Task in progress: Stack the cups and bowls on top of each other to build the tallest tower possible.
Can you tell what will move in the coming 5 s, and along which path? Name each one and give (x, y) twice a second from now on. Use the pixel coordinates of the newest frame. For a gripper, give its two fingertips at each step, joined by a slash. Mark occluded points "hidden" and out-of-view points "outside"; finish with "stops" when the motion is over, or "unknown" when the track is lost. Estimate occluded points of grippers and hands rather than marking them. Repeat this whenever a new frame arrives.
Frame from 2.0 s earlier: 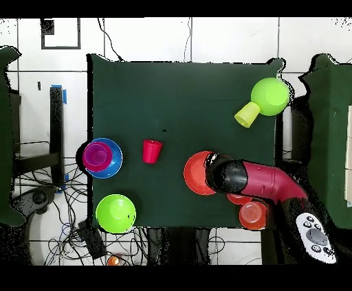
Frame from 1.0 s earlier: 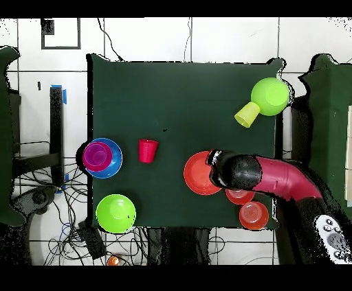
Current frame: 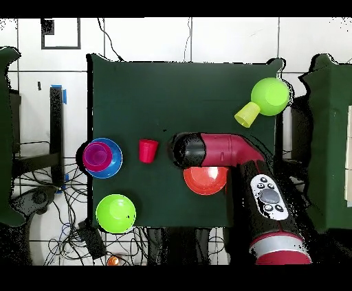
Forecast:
large red bowl: (206, 173) (206, 173) (207, 176) (210, 178) (208, 178) stops
gripper: (183, 142)/(194, 144) (204, 148)/(214, 151) (206, 151)/(215, 155) (203, 152)/(213, 155) (208, 154)/(213, 155) (210, 155)/(210, 155) (210, 155)/(210, 155) (212, 168)/(212, 168) (211, 171)/(211, 171) (206, 168)/(217, 173) (206, 164)/(216, 169)

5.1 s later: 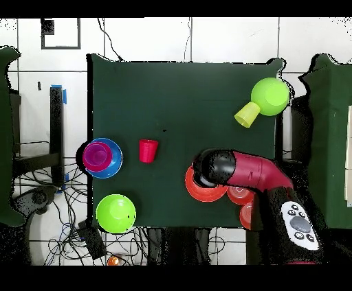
large red bowl: (207, 180) (207, 180) (206, 180) (206, 180) (211, 185) (219, 190) (224, 189) (224, 188) (228, 186) (246, 192) (260, 203)
small red bowl: (241, 190) (241, 190) (241, 190) (241, 190) (244, 189) (250, 188) (253, 188) (253, 188) (253, 188) hidden hidden
gripper: (203, 164)/(214, 169) (182, 172)/(192, 176) (175, 176)/(184, 179) (182, 187)/(192, 190) (193, 190)/(195, 191) (199, 188)/(200, 188) (201, 197)/(201, 197) (203, 198)/(203, 198) (208, 196)/(208, 196) (231, 201)/(231, 201) (251, 209)/(251, 209)

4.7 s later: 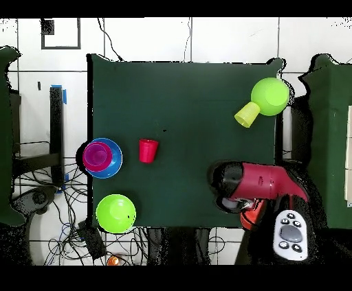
large red bowl: (259, 198) (261, 205) (259, 208) (254, 204) (253, 202) stops
gripper: (243, 204)/(243, 204) (250, 212)/(250, 212) (237, 210)/(237, 210) (233, 208)/(233, 208) (231, 210)/(241, 212) (231, 210)/(242, 212) (233, 211)/(243, 213) (237, 214)/(248, 217) (232, 184)/(243, 188) (242, 152)/(253, 156) (246, 142)/(256, 147)

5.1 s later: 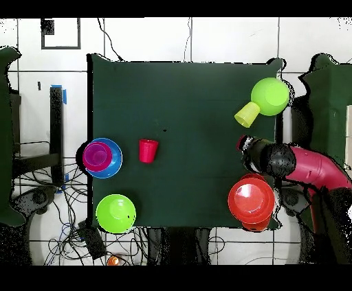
yellow cup: (247, 115) (247, 115) (247, 115) (247, 115) (247, 115) (247, 114) (255, 107) (262, 108) (272, 117) (277, 144) (251, 167)
green bowl: (270, 97) (270, 97) (270, 97) (270, 97) (270, 97) (270, 97) (270, 97) hidden (173, 67) (168, 63) hidden
gripper: (245, 140)/(255, 144) (235, 130)/(245, 133) (236, 133)/(246, 134) (239, 132)/(249, 131) (243, 127)/(253, 125) (248, 120)/(258, 117) (263, 103)/(270, 103) (275, 106)/(275, 106) (280, 112)/(280, 112) (285, 157)/(285, 157) (259, 176)/(259, 176)

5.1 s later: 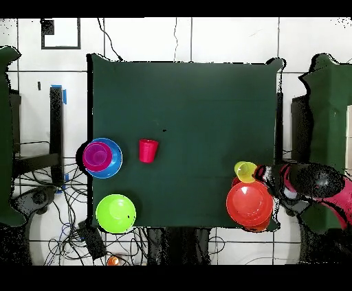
yellow cup: (246, 172) (235, 164) (240, 166) (237, 181) (234, 204) (251, 219) (258, 227) (251, 220) (247, 217) (247, 217) (247, 213)
gripper: (255, 174)/(255, 174) (248, 166)/(248, 166) (253, 169)/(253, 169) (248, 185)/(248, 185) (245, 206)/(245, 206) (261, 220)/(261, 220) (268, 228)/(268, 228) (261, 221)/(261, 221) (257, 218)/(257, 218) (257, 218)/(257, 218) (253, 218)/(256, 218)

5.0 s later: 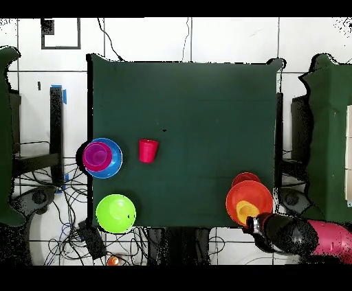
gripper: (253, 218)/(257, 218) (248, 219)/(259, 218) (249, 218)/(260, 217) (255, 214)/(266, 215) (258, 207)/(270, 208) (231, 194)/(243, 193) (203, 185)/(215, 184) (189, 175)/(201, 175) (172, 177)/(183, 178) (146, 182)/(157, 184) (132, 197)/(143, 198)

